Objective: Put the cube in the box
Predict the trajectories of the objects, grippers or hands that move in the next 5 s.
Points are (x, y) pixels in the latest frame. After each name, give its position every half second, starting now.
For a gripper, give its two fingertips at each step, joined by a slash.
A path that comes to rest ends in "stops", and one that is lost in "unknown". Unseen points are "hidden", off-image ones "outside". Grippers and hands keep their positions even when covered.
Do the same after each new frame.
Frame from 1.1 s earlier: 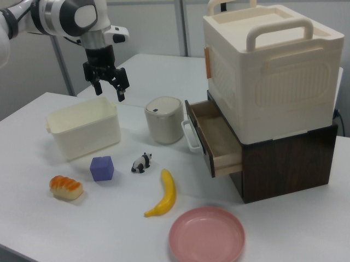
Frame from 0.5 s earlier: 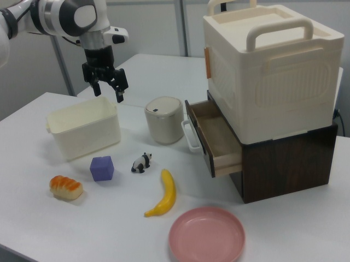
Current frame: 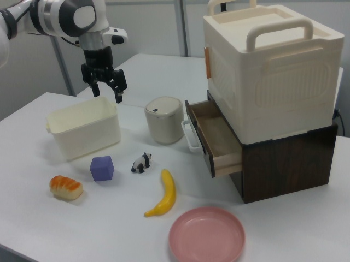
purple cube: (102, 169) (102, 169) (102, 169) (102, 169) (102, 169) (102, 169) (102, 169) (103, 168) (103, 168) (101, 163) (90, 144)
gripper: (119, 102)/(99, 96) (117, 105)/(95, 100) (117, 105)/(95, 101) (114, 115)/(89, 112) (108, 121)/(80, 121) (108, 135)/(81, 135) (99, 157)/(73, 157) (108, 165)/(82, 166) (116, 167)/(91, 169) (110, 167)/(95, 169) (97, 116)/(81, 117)

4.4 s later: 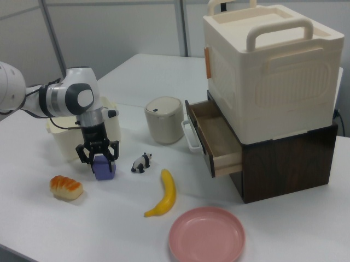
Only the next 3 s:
purple cube: (104, 168) (93, 149) (82, 130) (74, 115) (84, 122) (92, 129) (92, 129)
gripper: (111, 171)/(96, 172) (102, 129)/(86, 130) (82, 103)/(68, 102) (79, 120)/(64, 119) (84, 113)/(64, 111) (103, 113)/(83, 109) (118, 112)/(99, 107)

